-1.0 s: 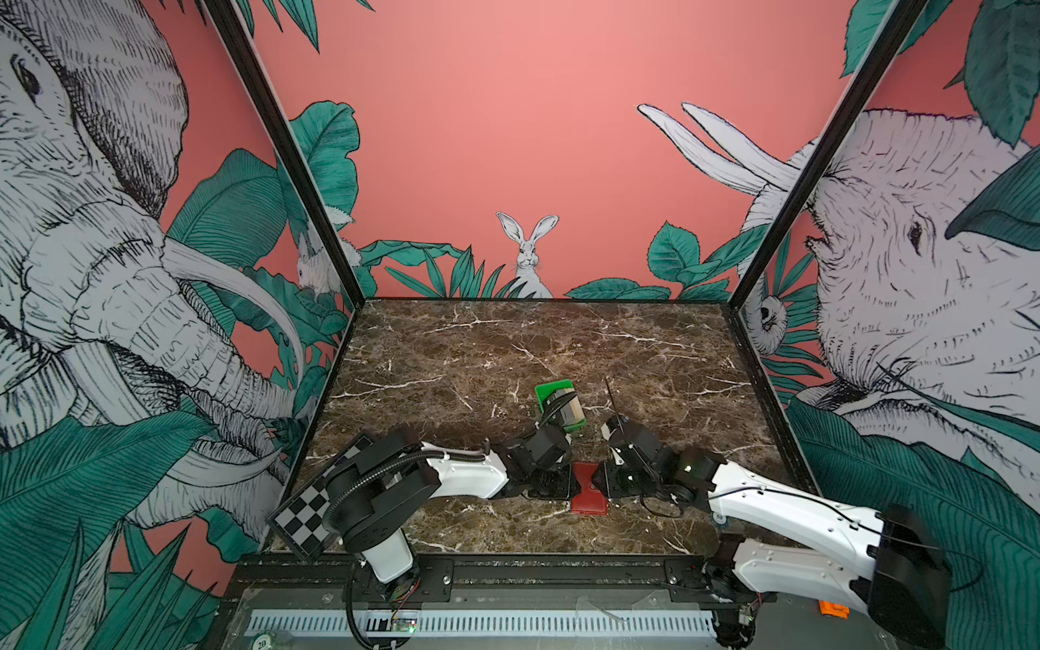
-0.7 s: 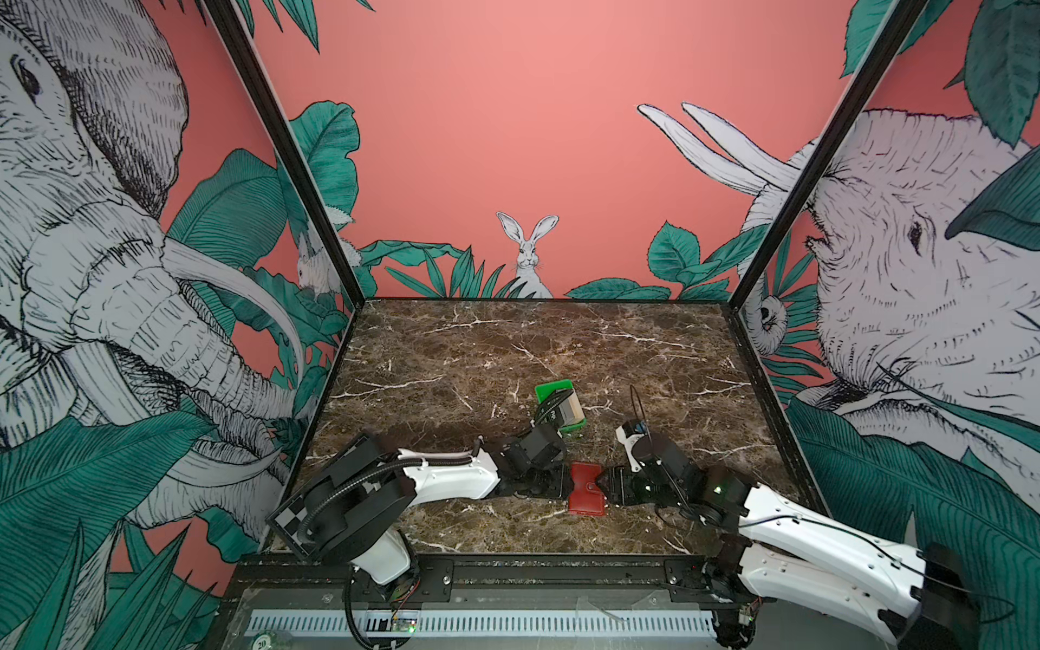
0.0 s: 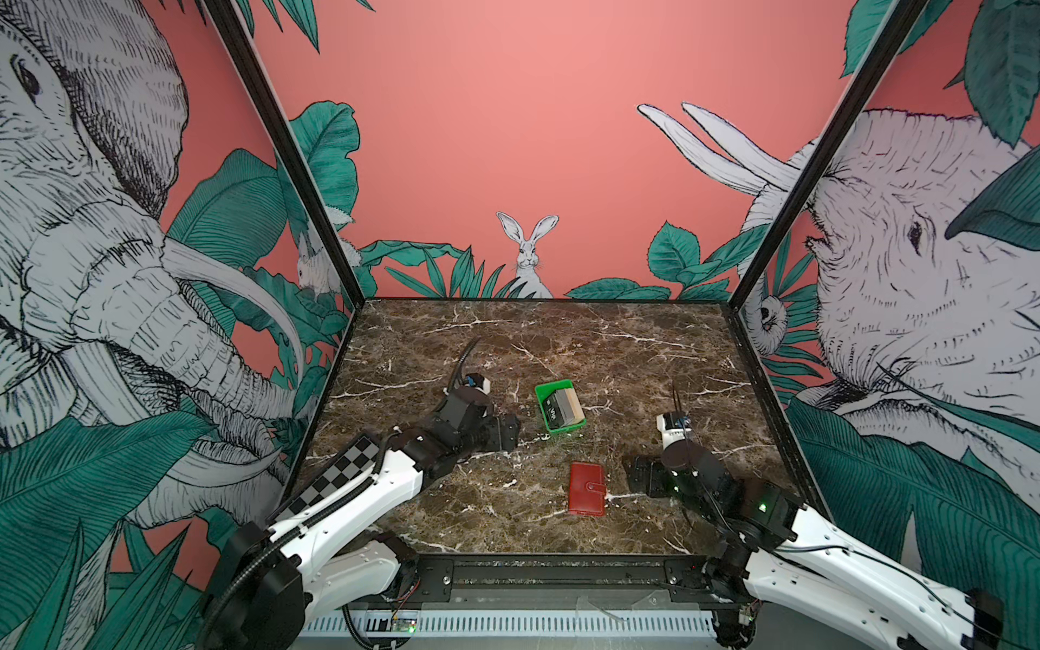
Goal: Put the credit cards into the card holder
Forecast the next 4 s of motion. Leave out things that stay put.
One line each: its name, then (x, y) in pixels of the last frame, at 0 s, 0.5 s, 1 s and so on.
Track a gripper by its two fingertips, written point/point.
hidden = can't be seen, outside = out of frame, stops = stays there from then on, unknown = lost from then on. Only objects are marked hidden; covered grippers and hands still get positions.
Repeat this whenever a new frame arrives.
robot's left gripper: (480, 425)/(518, 424) (419, 403)/(459, 398) (399, 390)/(439, 391) stops
robot's right gripper: (623, 460)/(664, 457) (641, 428)/(684, 427) (664, 404)/(707, 407) (672, 400)/(715, 403) (674, 398)/(716, 401) (671, 388)/(711, 390) (671, 388)/(711, 390) (664, 394)/(703, 393) (664, 387)/(703, 386)

